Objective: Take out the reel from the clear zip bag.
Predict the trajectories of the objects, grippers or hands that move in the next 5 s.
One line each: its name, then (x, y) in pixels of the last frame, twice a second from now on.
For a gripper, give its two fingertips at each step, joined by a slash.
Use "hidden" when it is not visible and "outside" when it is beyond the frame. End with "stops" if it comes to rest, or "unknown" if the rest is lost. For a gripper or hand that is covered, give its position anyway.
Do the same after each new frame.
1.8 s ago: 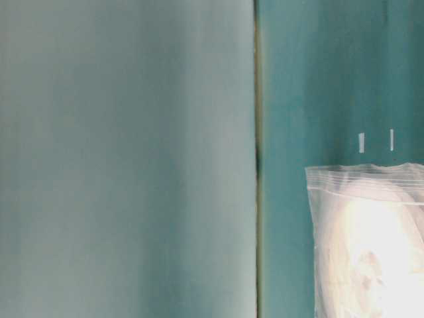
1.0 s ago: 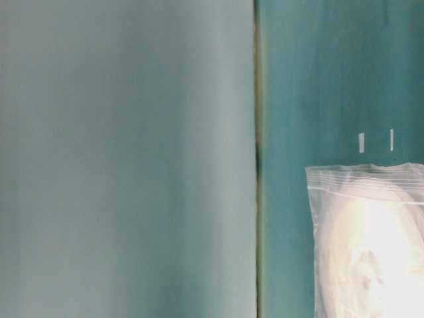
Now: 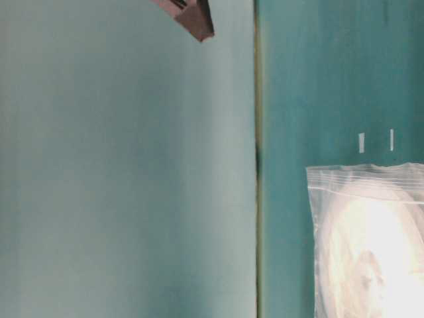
black robot gripper: (201, 42)/(213, 36) (204, 49)/(219, 41) (207, 56)/(226, 47) (207, 57)/(227, 48) (222, 53)/(242, 42) (276, 59)/(291, 41) (309, 121)/(326, 89) (331, 166)/(346, 127) (337, 188)/(353, 147) (345, 204)/(362, 163) (351, 217)/(367, 175)

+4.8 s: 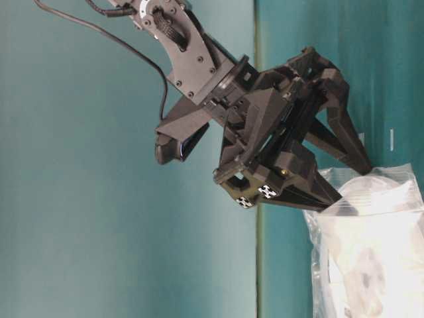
white component reel: (372, 274) (372, 277) (373, 280) (373, 279) (374, 271) (374, 264) (374, 229) (373, 177) (373, 130) (374, 101) (375, 71)
black robot gripper: (353, 213)/(369, 172) (348, 224)/(365, 182) (342, 235)/(360, 192) (343, 233)/(359, 194) (351, 215)/(361, 187) (360, 196)/(363, 179) (364, 156)/(365, 143) (365, 103)/(366, 89) (367, 55)/(368, 41) (367, 26)/(368, 15) (366, 1)/(368, 0)

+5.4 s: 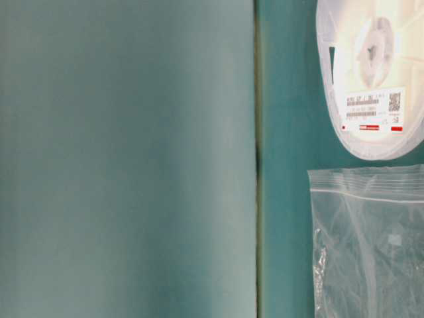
white component reel: (375, 53) (374, 34) (374, 34) (374, 34) (371, 45) (375, 44) stops
clear zip bag: (372, 266) (372, 266) (372, 266) (372, 263) (373, 260) (373, 260) (374, 258) stops

